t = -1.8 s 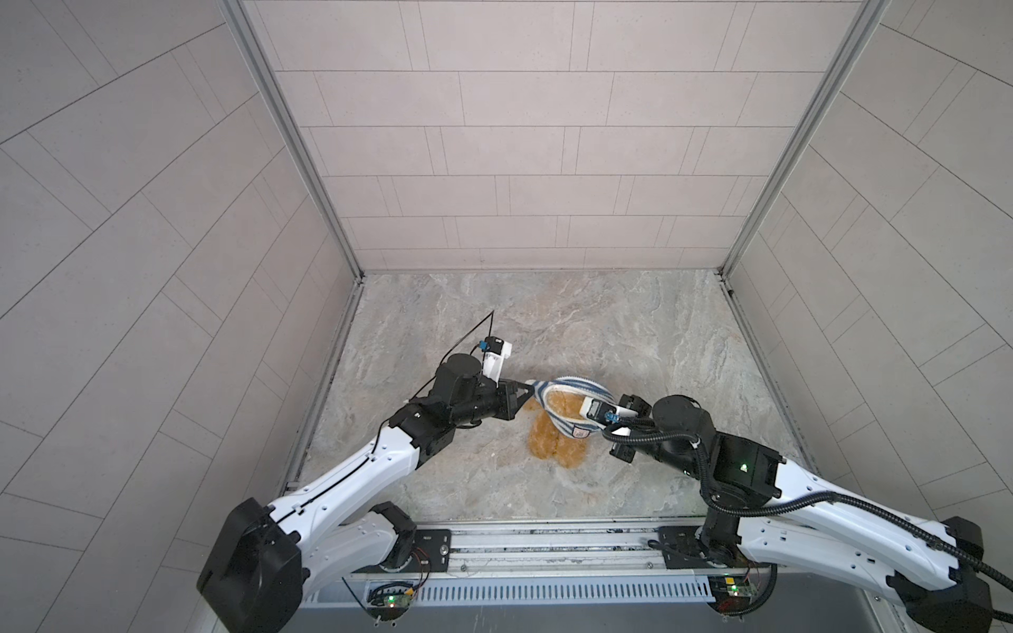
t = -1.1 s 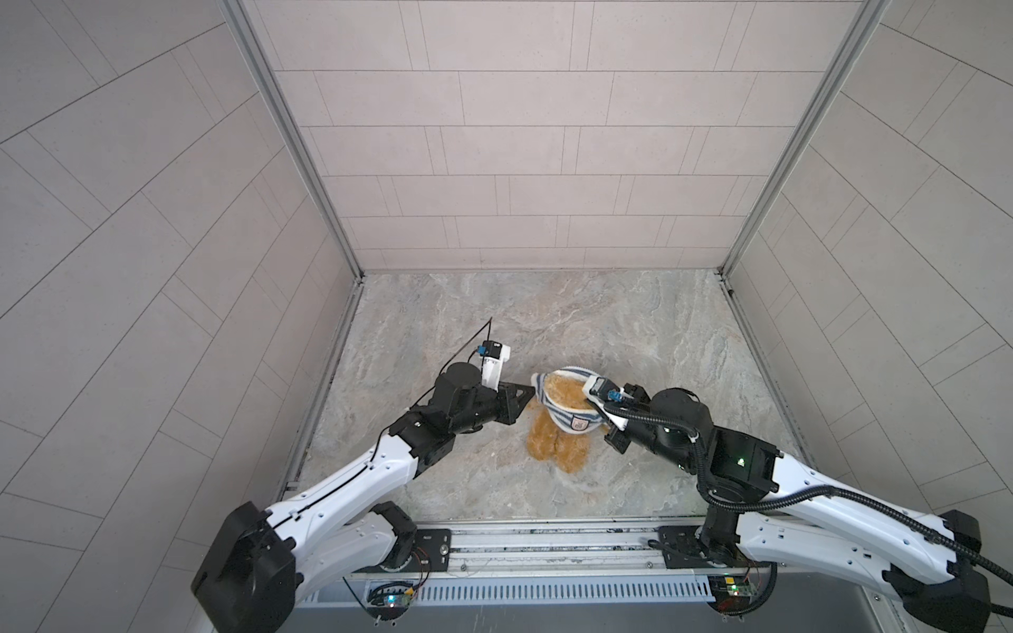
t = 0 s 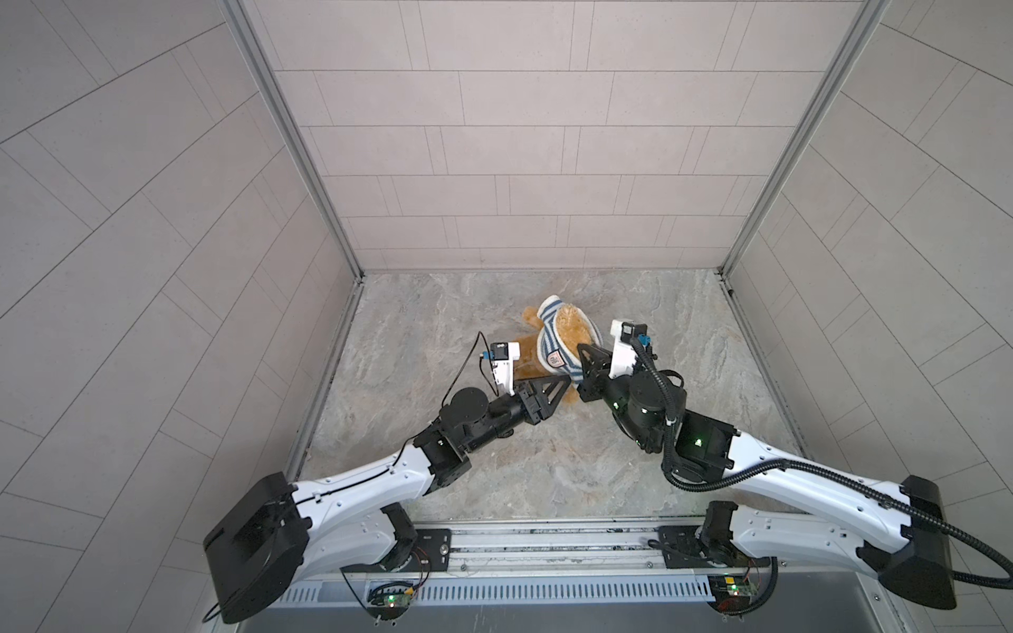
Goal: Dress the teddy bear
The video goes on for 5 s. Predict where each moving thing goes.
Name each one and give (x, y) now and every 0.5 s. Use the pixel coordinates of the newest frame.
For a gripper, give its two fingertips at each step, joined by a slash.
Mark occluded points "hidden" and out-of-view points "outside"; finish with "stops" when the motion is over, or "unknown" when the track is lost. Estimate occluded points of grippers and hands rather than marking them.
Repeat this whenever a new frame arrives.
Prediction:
brown teddy bear: (557, 350) (557, 350) (559, 353) (561, 358) (567, 360) (571, 370) (565, 405) (557, 421) (562, 420) (564, 414) (562, 401)
blue and white striped sweater: (567, 340) (570, 341) (573, 345) (576, 352) (581, 355) (586, 362) (576, 389) (567, 402) (570, 401) (571, 395) (570, 383)
left gripper: (570, 377)/(567, 383) (583, 382)/(580, 390) (585, 388)/(582, 395) (582, 396)/(579, 400) (573, 396)/(570, 400) (564, 397)/(562, 402) (540, 381)/(538, 386) (535, 372)/(535, 377) (531, 377)/(530, 382) stops
right gripper: (578, 347)/(582, 343) (582, 349)/(586, 346) (584, 353)/(589, 350) (584, 359)/(588, 356) (589, 360)/(594, 357) (595, 362)/(600, 359) (589, 388)/(594, 381) (581, 400)/(586, 394) (586, 397)/(591, 392) (588, 391)/(593, 387) (587, 381)/(592, 376)

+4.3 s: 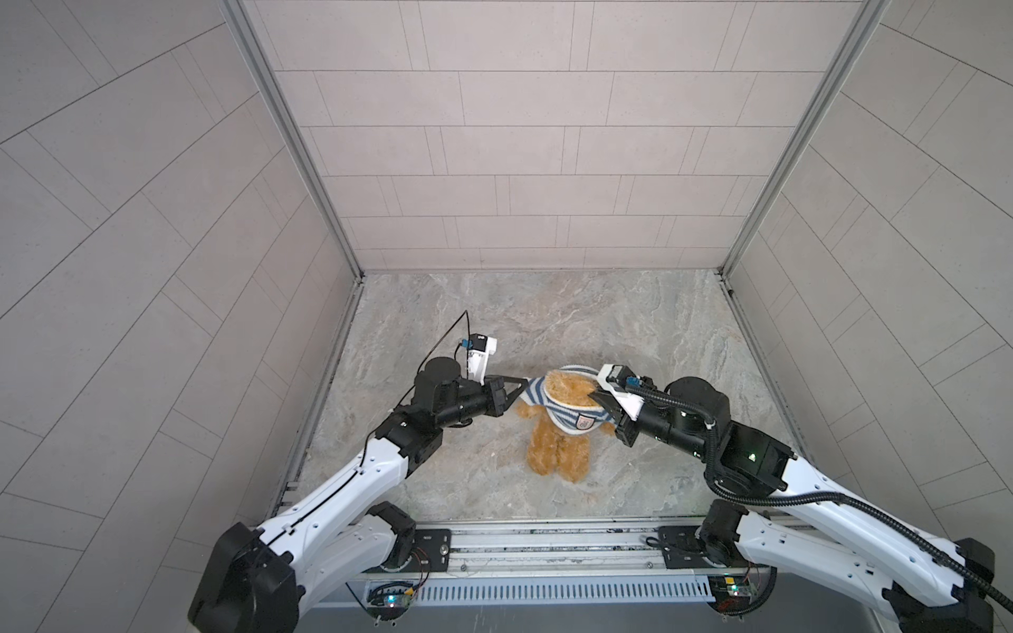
brown teddy bear: (565, 419) (563, 406) (561, 393) (558, 384) (558, 379) (560, 375) (563, 375) (566, 377) (569, 372) (576, 360) (577, 359)
blue and white striped sweater: (571, 400) (571, 388) (570, 375) (566, 368) (564, 365) (568, 362) (574, 366) (577, 368) (581, 363) (588, 353) (588, 351)
left gripper: (529, 380)/(527, 385) (533, 382)/(530, 387) (537, 384)/(534, 390) (548, 386)/(545, 392) (554, 386)/(552, 391) (553, 386)/(551, 391) (551, 392)/(550, 396) (551, 394)/(549, 397) (554, 392)/(552, 398) (579, 393)/(576, 399) (594, 389)/(591, 395)
right gripper: (589, 396)/(594, 391) (588, 385)/(592, 380) (586, 375)/(591, 370) (580, 369)/(585, 366) (577, 367)/(582, 364) (580, 364)/(584, 360) (583, 366)/(588, 363) (587, 367)/(592, 364) (594, 363)/(598, 360) stops

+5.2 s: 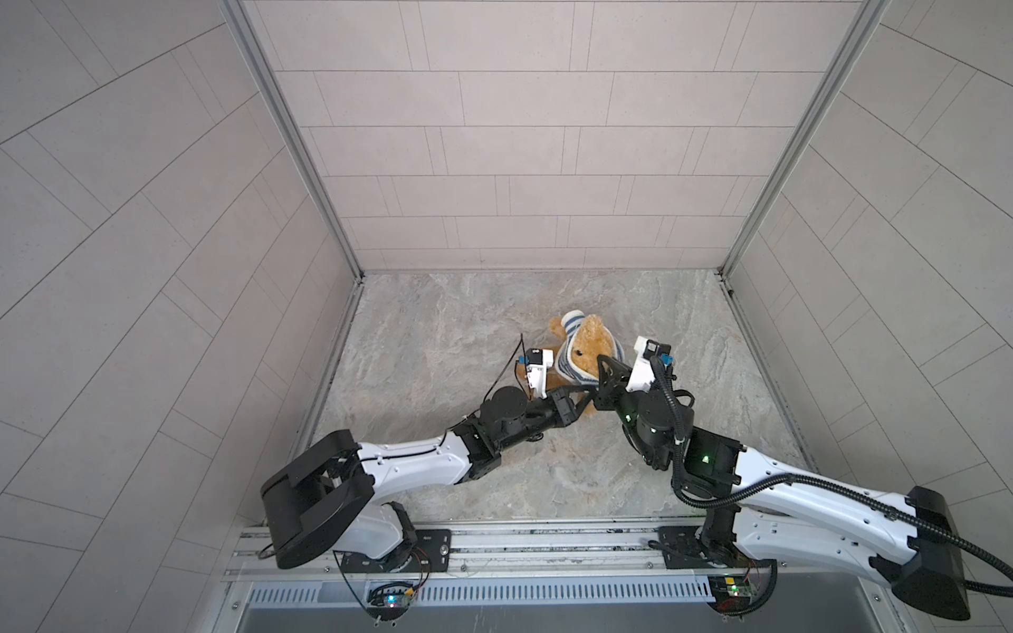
brown teddy bear: (576, 359) (579, 363) (581, 366) (581, 366) (578, 366) (585, 372) (569, 387) (559, 388) (552, 387) stops
blue and white striped sweater: (589, 351) (591, 357) (592, 363) (591, 365) (587, 366) (596, 364) (579, 375) (559, 381) (549, 390) (548, 395) (551, 404)
left gripper: (595, 388)/(592, 394) (597, 396)/(594, 402) (596, 402)/(593, 408) (585, 401)/(583, 406) (580, 402)/(578, 406) (576, 411)/(574, 416) (556, 399)/(554, 404) (551, 401)/(549, 405) (548, 404)/(546, 410) (545, 408)/(543, 414) (543, 413)/(542, 418)
right gripper: (597, 358)/(602, 354) (598, 365)/(602, 362) (599, 371)/(604, 368) (602, 377)/(607, 374) (597, 374)/(601, 371) (605, 362)/(610, 359) (582, 387)/(587, 383) (560, 405)/(564, 401) (547, 419)/(552, 413) (542, 427)/(548, 421) (558, 410)/(564, 405)

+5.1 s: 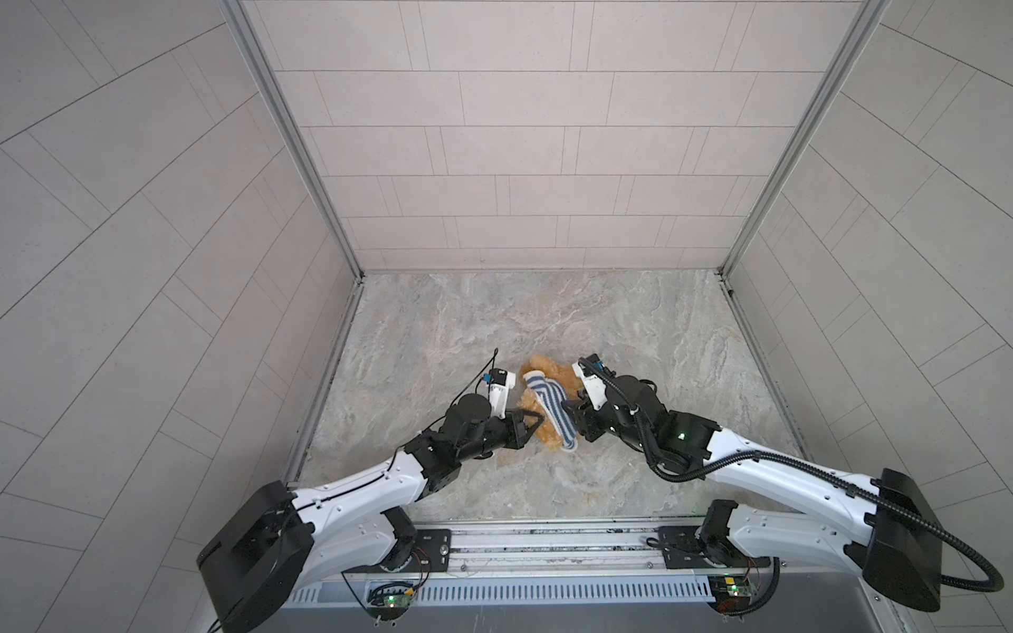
brown teddy bear: (552, 396) (552, 397) (552, 402) (550, 408) (545, 400) (542, 384) (543, 376) (545, 375) (547, 376) (544, 381) (542, 385)
blue and white striped sweater: (552, 407) (552, 408) (560, 405) (569, 403) (561, 392) (556, 372) (558, 363) (561, 360) (561, 358) (557, 363) (554, 367)
left gripper: (543, 415)/(541, 419) (543, 416)/(541, 421) (543, 416)/(541, 421) (542, 416)/(541, 421) (538, 400)/(536, 404) (536, 381)/(534, 386) (538, 375)/(537, 379) (540, 374)/(538, 379) (541, 377)/(540, 382) (540, 382)/(538, 387) (539, 386)/(537, 392)
right gripper: (562, 405)/(568, 400) (562, 405)/(568, 400) (578, 400)/(583, 397) (592, 398)/(597, 395) (580, 406)/(590, 398) (566, 418)/(583, 404) (560, 414)/(575, 401) (575, 401)/(580, 396) (583, 392)/(589, 386) (580, 395)/(588, 386) (577, 398)/(586, 386)

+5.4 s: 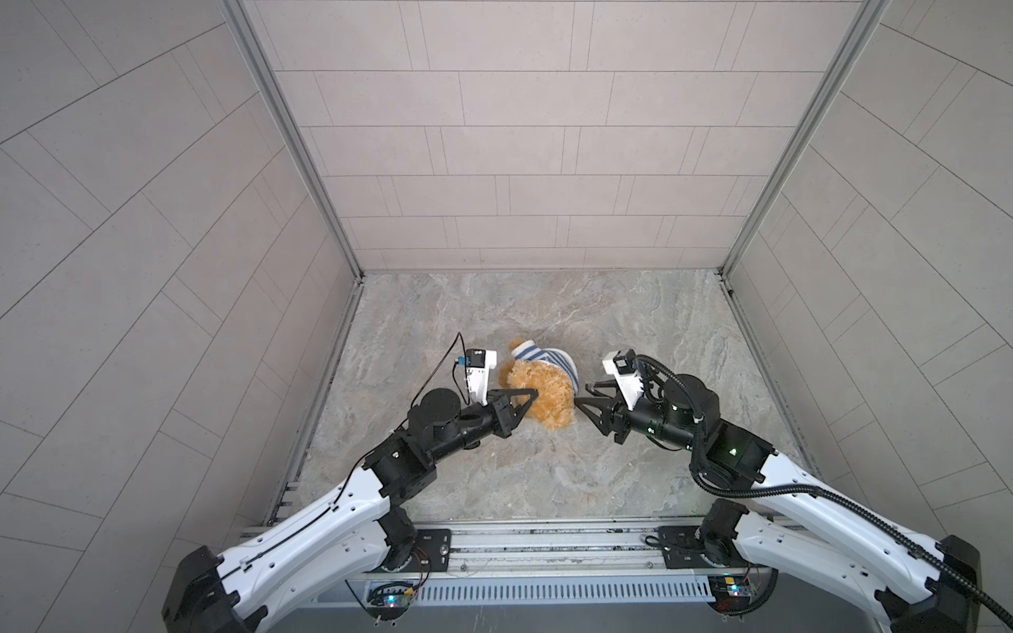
brown teddy bear: (540, 389) (535, 388) (531, 386) (526, 383) (530, 394) (533, 394) (535, 396) (537, 397) (541, 405) (540, 415) (539, 421)
blue and white striped sweater: (551, 370) (545, 368) (539, 366) (532, 366) (543, 378) (544, 381) (546, 385) (548, 388) (551, 400) (544, 407) (541, 412)
left gripper: (538, 389)/(537, 396) (535, 386)/(534, 392) (532, 382)/(531, 388) (529, 381)/(527, 388) (522, 385)/(521, 391) (538, 394)/(537, 400) (539, 394)/(537, 400) (540, 394)/(538, 400) (519, 381)/(518, 388) (525, 401)/(523, 407) (526, 409)/(526, 416)
right gripper: (575, 400)/(586, 386) (557, 401)/(568, 388) (539, 402)/(550, 390) (533, 402)/(543, 391) (552, 413)/(560, 404) (554, 415)/(562, 405) (552, 413)/(560, 404) (549, 411)/(559, 404) (567, 423)/(573, 411) (575, 430)/(579, 420) (578, 435)/(581, 425)

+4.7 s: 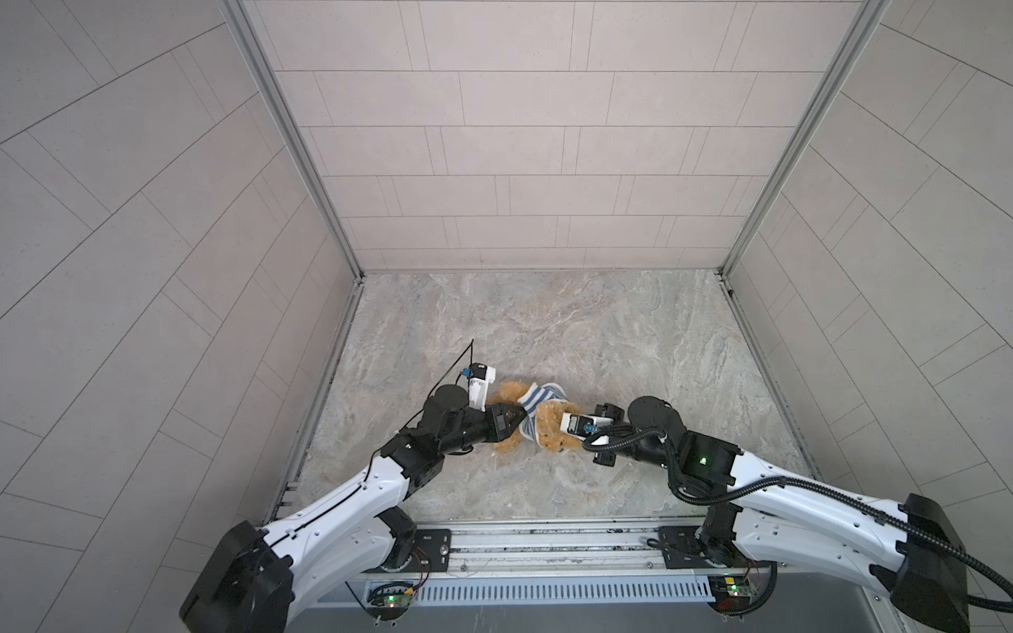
brown teddy bear: (540, 419) (538, 423) (538, 421) (534, 423) (532, 425) (533, 429) (533, 429) (532, 429) (530, 424) (534, 410) (537, 399)
blue and white striped sweater: (541, 410) (541, 413) (537, 411) (524, 408) (516, 409) (516, 413) (520, 416) (526, 421) (526, 416) (532, 406) (537, 397)
left gripper: (527, 408)/(526, 415) (526, 410)/(526, 416) (522, 407)/(521, 411) (499, 398)/(498, 403) (485, 396)/(484, 401) (486, 405)/(484, 410) (490, 407)/(488, 412) (495, 410)/(494, 415) (500, 402)/(499, 407) (506, 405)/(505, 410) (511, 407)/(510, 413)
right gripper: (578, 434)/(581, 424) (578, 435)/(581, 426) (579, 434)/(582, 424) (581, 432)/(584, 423) (583, 431)/(586, 423) (584, 434)/(587, 426) (579, 429)/(582, 423) (570, 423)/(575, 418) (560, 415)/(565, 410) (562, 401)/(567, 396) (564, 389)/(568, 385)

